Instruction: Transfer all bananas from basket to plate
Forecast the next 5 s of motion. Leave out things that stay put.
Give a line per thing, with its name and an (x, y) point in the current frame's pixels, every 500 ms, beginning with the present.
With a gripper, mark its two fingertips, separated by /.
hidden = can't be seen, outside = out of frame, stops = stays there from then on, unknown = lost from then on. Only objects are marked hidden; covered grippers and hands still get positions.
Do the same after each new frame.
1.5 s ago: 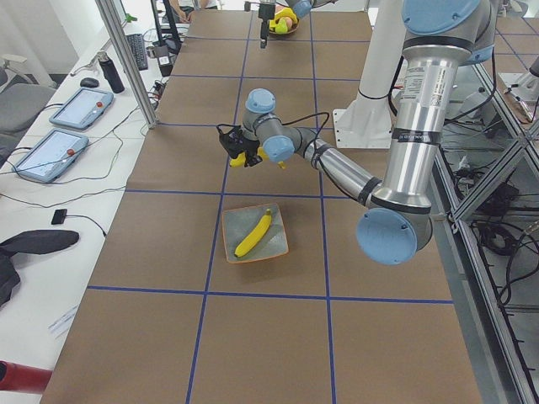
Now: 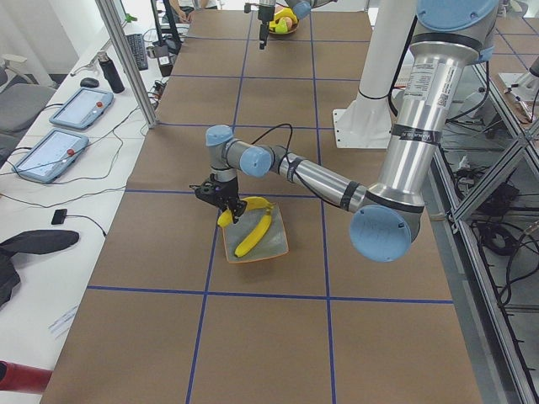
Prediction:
yellow banana: (244, 207) (246, 216) (247, 225) stops
robot's left gripper: (236, 222)/(227, 218) (235, 229)/(226, 225) (234, 233)/(222, 226) (234, 215)/(216, 203) (232, 174)/(216, 158) (235, 150)/(224, 130) (241, 149)/(233, 128) (246, 158)/(245, 136) (251, 175)/(256, 154) stops
robot's right gripper: (262, 49)/(265, 46) (262, 48)/(264, 45) (262, 47)/(264, 43) (262, 44)/(264, 41) (258, 38)/(261, 35) (255, 28)/(258, 23) (259, 18)/(261, 11) (264, 14)/(264, 7) (266, 13)/(266, 6) (269, 14)/(268, 7) (271, 16)/(270, 9)

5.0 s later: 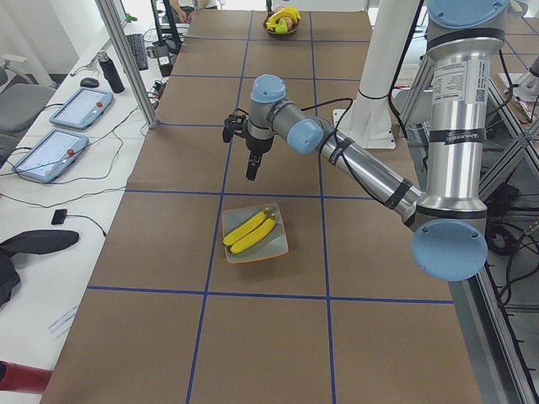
yellow banana: (286, 13) (286, 13) (286, 13) (286, 13) (286, 13) (286, 13) (285, 13) (284, 13) (276, 6) (263, 3) (255, 7)
robot's left gripper: (251, 179)/(257, 158) (252, 177)/(257, 155) (252, 176)/(256, 155) (252, 175)/(256, 154) (252, 175)/(256, 153) (252, 173)/(255, 151) (252, 172)/(255, 150) (254, 170)/(257, 148) (254, 168)/(256, 146) (254, 168)/(256, 146) (251, 164)/(253, 142)
robot's right gripper: (271, 16)/(270, 9) (273, 17)/(272, 9) (275, 18)/(274, 10) (277, 19)/(275, 11) (277, 19)/(276, 12) (278, 19)/(276, 13) (278, 19)/(277, 14) (277, 18)/(276, 15) (271, 10)/(270, 6) (258, 1)/outside (248, 7)/(249, 3)

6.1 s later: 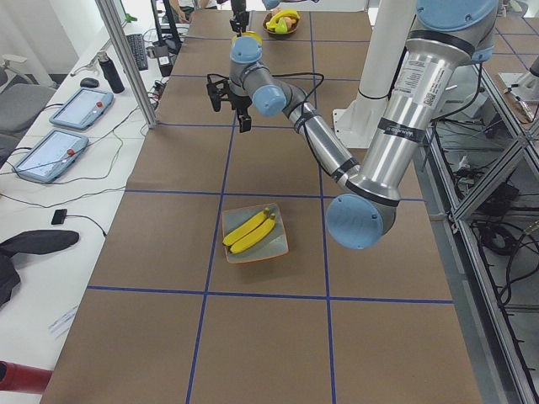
yellow banana: (248, 36) hidden hidden hidden (255, 72) stops
robot's left gripper: (243, 131)/(236, 110) (251, 110)/(244, 90) (257, 97)/(254, 76) (265, 88)/(265, 66) (274, 84)/(277, 62) (276, 80)/(280, 58) (274, 80)/(278, 59) (272, 80)/(277, 59) (272, 80)/(276, 59) (272, 79)/(276, 61) (273, 75)/(275, 65)
robot's right gripper: (241, 40)/(245, 37) (243, 54)/(247, 51) (248, 65)/(250, 63) (253, 71)/(254, 70) (253, 72)/(253, 71) (253, 72)/(253, 71) (256, 73)/(255, 72) stops

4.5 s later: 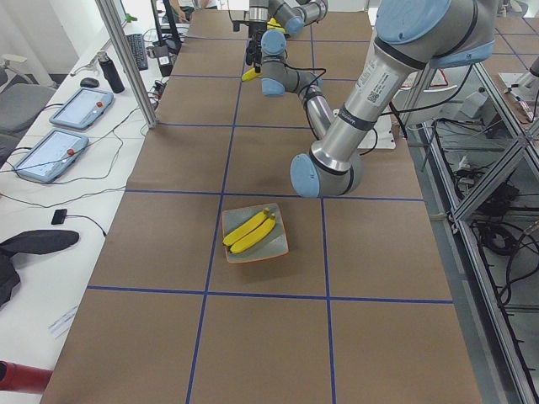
yellow banana: (257, 73) (258, 73) (258, 73) (259, 78) (258, 98) (255, 123) (251, 149) (248, 173) (244, 189) (241, 202) (240, 209)
robot's left gripper: (272, 79)/(276, 61) (273, 75)/(275, 65) (273, 75)/(275, 65) (274, 79)/(276, 70) (271, 102)/(271, 93) (258, 131)/(255, 122) (254, 157)/(250, 150) (254, 178)/(250, 172) (249, 193)/(246, 187) (248, 205)/(246, 199) (247, 212)/(245, 207)
robot's right gripper: (258, 73)/(257, 72) (258, 73)/(257, 72) (259, 70)/(257, 69) (262, 63)/(259, 62) stops

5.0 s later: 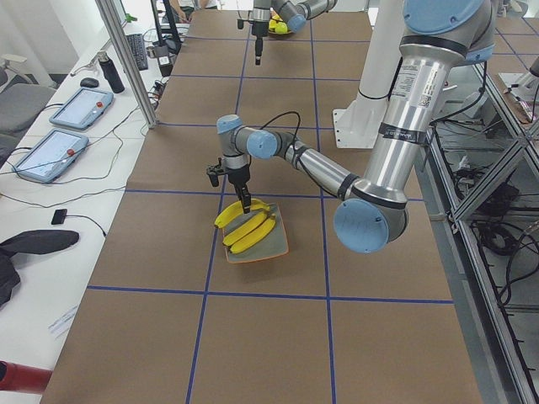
yellow banana: (240, 210) (240, 214) (241, 218) stops
robot's left gripper: (247, 213)/(244, 207) (246, 218)/(243, 212) (246, 219)/(241, 210) (242, 212)/(236, 199) (241, 182)/(236, 166) (248, 159)/(246, 140) (251, 156)/(252, 138) stops
robot's right gripper: (258, 65)/(259, 61) (258, 65)/(259, 61) (259, 65)/(259, 61) (259, 64)/(259, 61) (259, 57)/(260, 53) (256, 39)/(260, 34) (265, 21)/(268, 14) (280, 12)/(282, 3) (292, 12)/(292, 2) (295, 14)/(294, 5) (292, 16)/(291, 7)

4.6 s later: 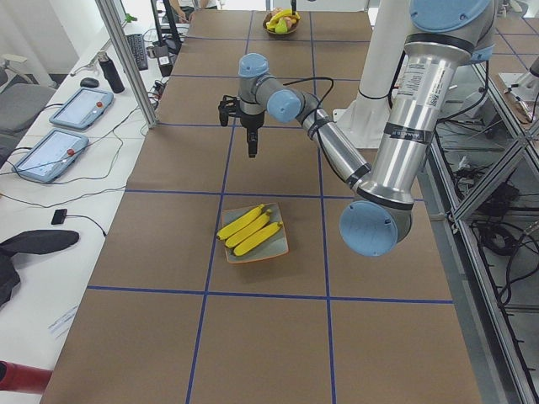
yellow banana: (284, 15) (284, 15) (284, 15) (283, 15) (282, 15) (278, 11) (271, 4) (262, 15) (253, 32) (244, 50) (251, 55)
robot's left gripper: (252, 157)/(252, 138) (252, 156)/(251, 138) (252, 156)/(251, 137) (252, 156)/(251, 137) (252, 155)/(251, 136) (251, 155)/(251, 136) (248, 153)/(247, 134) (246, 137)/(244, 118) (246, 121)/(243, 101) (247, 104)/(244, 84) (242, 91)/(237, 71)
robot's right gripper: (295, 14)/(293, 5) (293, 16)/(292, 7) (292, 17)/(292, 9) (292, 17)/(291, 10) (291, 16)/(290, 12) (287, 11)/(287, 7) (280, 2)/outside (266, 7)/(266, 5) (253, 21)/(253, 20) (255, 45)/(255, 45) (262, 61)/(262, 60)

